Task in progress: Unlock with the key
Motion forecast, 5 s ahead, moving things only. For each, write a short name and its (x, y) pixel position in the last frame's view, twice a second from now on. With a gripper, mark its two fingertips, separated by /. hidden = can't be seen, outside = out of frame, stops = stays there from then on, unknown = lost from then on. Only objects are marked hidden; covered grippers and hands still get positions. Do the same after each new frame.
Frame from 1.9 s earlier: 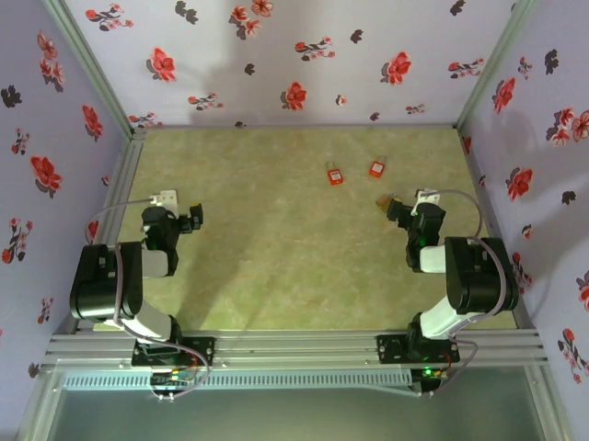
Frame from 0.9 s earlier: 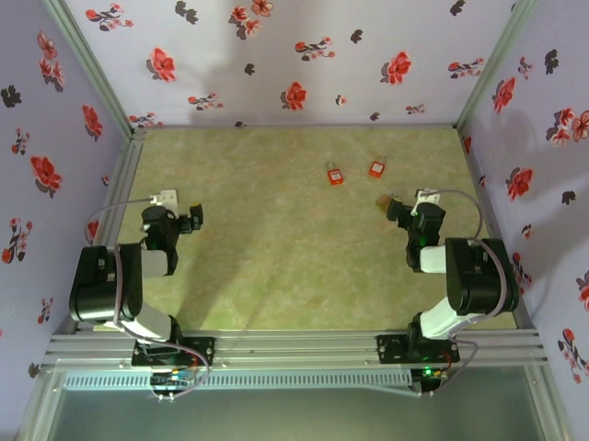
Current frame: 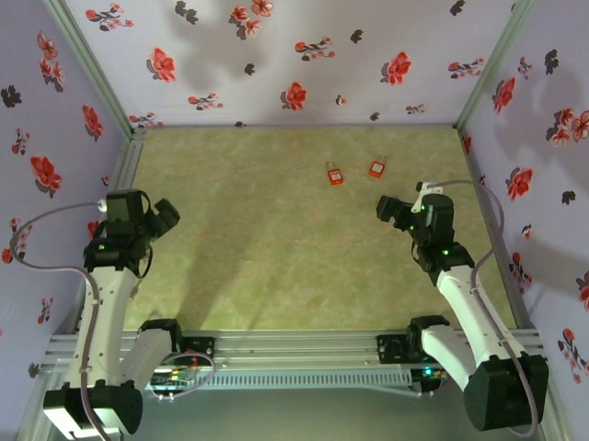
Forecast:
metal key on a ring: (132, 292) (132, 292) (132, 292) hidden hidden hidden hidden hidden hidden (241, 179) (269, 174)
robot's left gripper: (135, 234)/(165, 211) (120, 295)/(142, 264) (118, 316)/(132, 284) (121, 313)/(133, 287) (124, 309)/(134, 287) (126, 305)/(133, 287) (129, 301)/(134, 290) (133, 292)/(133, 291) (136, 264)/(136, 264) (194, 193)/(194, 193) (267, 179)/(267, 179)
robot's right gripper: (386, 199)/(417, 207) (371, 206)/(400, 213) (369, 204)/(398, 211) (366, 206)/(395, 213) (366, 207)/(396, 214) (365, 207)/(395, 215) (365, 207)/(394, 215) (365, 207)/(394, 215) (365, 206)/(393, 215) (349, 175)/(368, 193) (315, 166)/(327, 177)

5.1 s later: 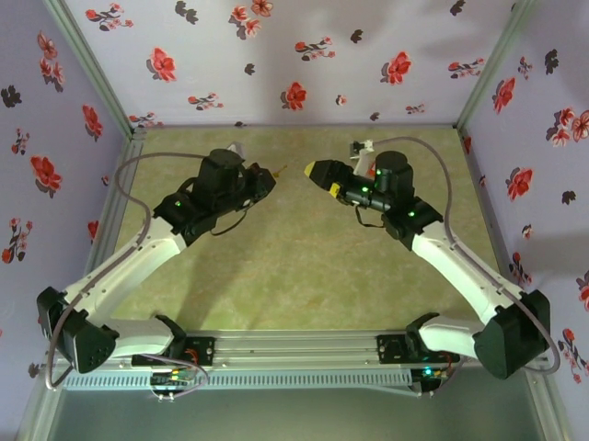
metal key on a ring: (278, 172) (283, 177) (286, 176) (290, 169) stops
robot's left gripper: (273, 178)/(273, 178) (280, 182)/(280, 182) (283, 183)/(283, 183) (274, 197)/(288, 185) (277, 186)/(289, 176) (273, 176)/(281, 166) (283, 172)/(288, 166) (282, 165)/(283, 165) (285, 168)/(286, 166) (287, 167)/(287, 167) (289, 166)/(289, 166)
robot's right gripper: (308, 170)/(320, 179) (288, 168)/(300, 174) (288, 168)/(292, 171) (290, 167)/(290, 167) (290, 155)/(290, 155) stops

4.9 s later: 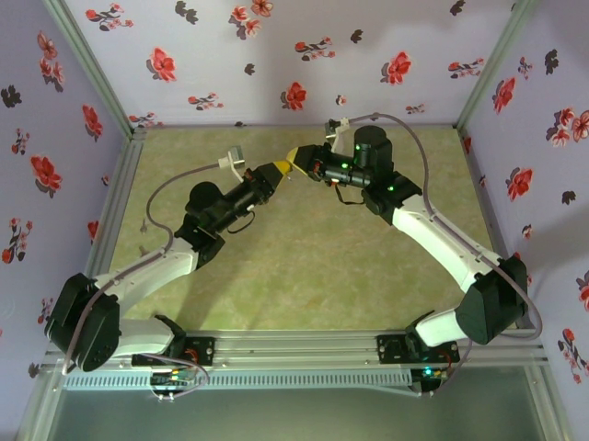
metal key on a ring: (291, 166) (293, 169) (297, 177) (293, 178) (300, 178) (305, 178) (306, 177) (307, 172) (310, 165) (313, 159) (314, 160)
red padlock: hidden hidden hidden (377, 167) (377, 167) (377, 167) (378, 168) (373, 159) (364, 141) (355, 129) (344, 136)
robot's left gripper: (289, 166)/(289, 165) (290, 169)/(290, 169) (296, 178)/(296, 178) (287, 178)/(287, 178) (295, 178)/(295, 178) (302, 180)/(302, 180) (301, 178)/(301, 178) (302, 178)/(302, 178) (303, 174)/(303, 174) (309, 159)/(309, 159) (313, 162)/(313, 162)
robot's right gripper: (288, 158)/(288, 158) (288, 159)/(288, 160) (295, 157)/(305, 166) (373, 177)/(395, 190) (373, 168)/(394, 176) (370, 167)/(387, 175) (373, 167)/(384, 173) (375, 169)/(384, 173) (371, 169)/(380, 175) (347, 121)/(355, 129) (332, 135)/(339, 144)

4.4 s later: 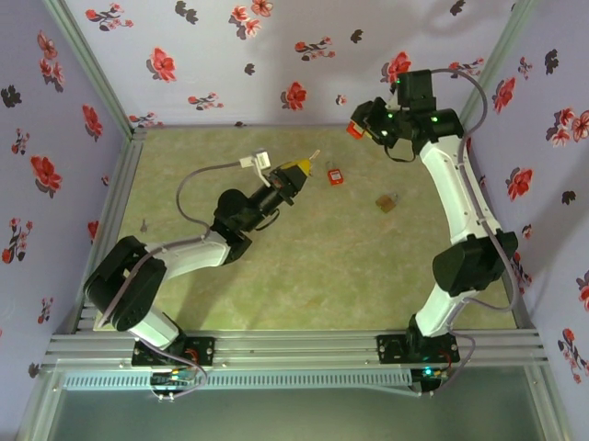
metal key on a ring: (313, 159) (314, 160) (316, 161) (317, 162) (318, 161) (321, 153) (322, 164) (323, 172) hidden hidden (329, 212)
red padlock: (357, 128) (346, 134) (335, 141) (327, 146) (327, 145) (329, 141) (331, 155) (334, 168) (334, 175) (332, 184) (332, 196)
robot's left gripper: (308, 161)/(308, 161) (312, 161)/(312, 161) (313, 164)/(313, 164) (312, 163)/(312, 163) (314, 162)/(314, 162) (320, 154)/(320, 154) (322, 157)/(322, 157) (330, 180)/(330, 180) (333, 190)/(333, 190) (324, 191)/(342, 211) (277, 183)/(303, 193)
robot's right gripper: (354, 120)/(362, 128) (333, 136)/(341, 144) (325, 138)/(333, 147) (323, 139)/(330, 147) (323, 138)/(331, 147) (325, 135)/(333, 143) (326, 142)/(332, 151) (332, 164)/(339, 172) (333, 173)/(341, 182) (325, 180)/(333, 187) (330, 191)/(340, 197)

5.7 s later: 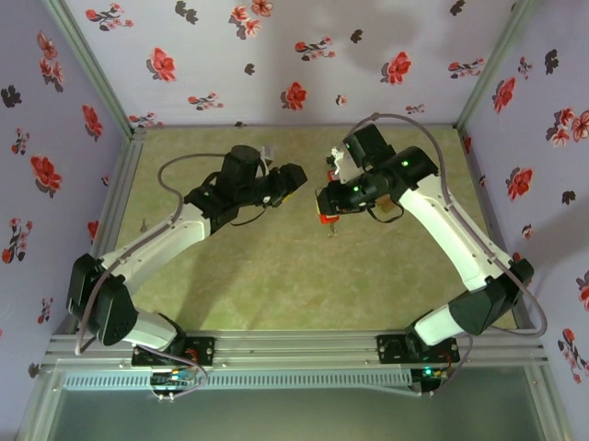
metal key on a ring: (332, 229) (330, 235) (331, 236) (329, 236) (326, 238) (322, 232) (321, 242) (300, 261) (276, 274) (288, 271) (332, 263)
red padlock: (328, 212) (325, 218) (325, 220) (323, 220) (319, 222) (314, 216) (311, 225) (295, 245) (276, 256) (288, 254) (330, 246)
robot's left gripper: (296, 188)/(308, 178) (311, 196)/(318, 187) (316, 206)/(321, 199) (318, 201)/(318, 201) (308, 197)/(308, 197) (305, 193)/(305, 193) (299, 201)/(299, 201) (290, 224)/(290, 224) (270, 237)/(270, 237) (289, 230)/(290, 230) (334, 224)/(334, 224)
robot's right gripper: (321, 210)/(331, 209) (318, 216)/(328, 214) (318, 218)/(328, 216) (317, 219)/(327, 217) (313, 221)/(322, 219) (313, 216)/(332, 215) (317, 204)/(344, 207) (322, 210)/(352, 213) (324, 215)/(353, 219) (331, 223)/(360, 227) (340, 246)/(367, 252)

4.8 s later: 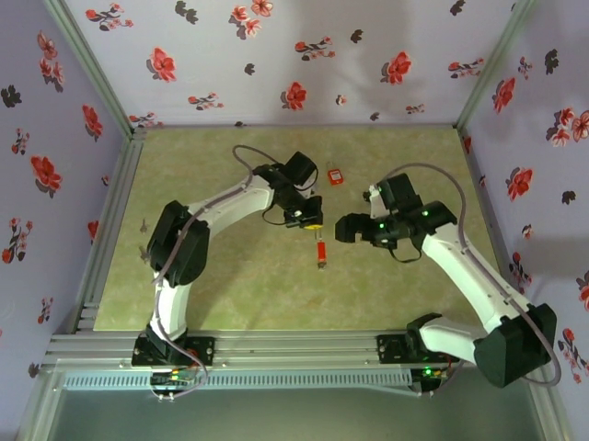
metal key on a ring: (322, 265) (347, 260) (346, 263) (343, 265) (341, 267) hidden hidden hidden hidden hidden hidden
red padlock: (321, 248) (344, 243) (342, 245) (337, 249) (333, 252) hidden hidden hidden hidden hidden hidden
robot's left gripper: (319, 226)/(320, 226) (341, 222)/(341, 222) (341, 226)/(341, 226) (337, 230)/(337, 230) (329, 232)/(329, 232) (317, 236)/(317, 236) (311, 239)/(311, 239) (311, 239)/(311, 239) (311, 238)/(311, 238) (313, 235)/(313, 235) (320, 230)/(320, 230)
robot's right gripper: (339, 234)/(366, 239) (343, 254)/(366, 260) (342, 254)/(360, 255) (339, 256)/(351, 255) (334, 256)/(340, 255) (327, 257)/(331, 256) (306, 270)/(308, 269) (315, 263)/(334, 258) (316, 266)/(336, 264) (321, 265)/(327, 263) (336, 256)/(342, 254)

